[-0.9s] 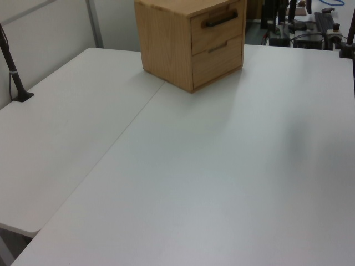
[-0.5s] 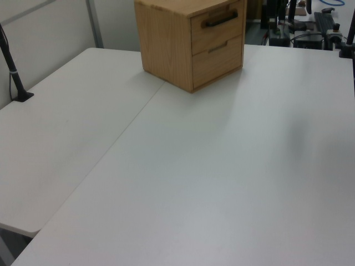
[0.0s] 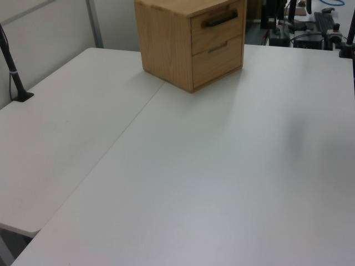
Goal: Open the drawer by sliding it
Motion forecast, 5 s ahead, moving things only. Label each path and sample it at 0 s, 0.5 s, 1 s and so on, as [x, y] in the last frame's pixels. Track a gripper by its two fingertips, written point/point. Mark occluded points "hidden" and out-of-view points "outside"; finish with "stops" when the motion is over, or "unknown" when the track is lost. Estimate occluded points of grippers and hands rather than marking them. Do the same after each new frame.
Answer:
wooden drawer with black handle: [211, 25] [211, 25] [211, 25] [211, 25] [211, 25] [211, 25] [215, 27] [227, 32] [236, 36] stops
gripper: [280, 20]/[273, 29] [274, 22]/[275, 31] [248, 14]/[256, 28] [226, 12]/[233, 28] [217, 14]/[223, 27] [217, 23]/[219, 26] [221, 23]/[222, 27] [240, 28]/[242, 32] [258, 35]/[261, 38] [259, 21]/[268, 34] [266, 27]/[263, 40]

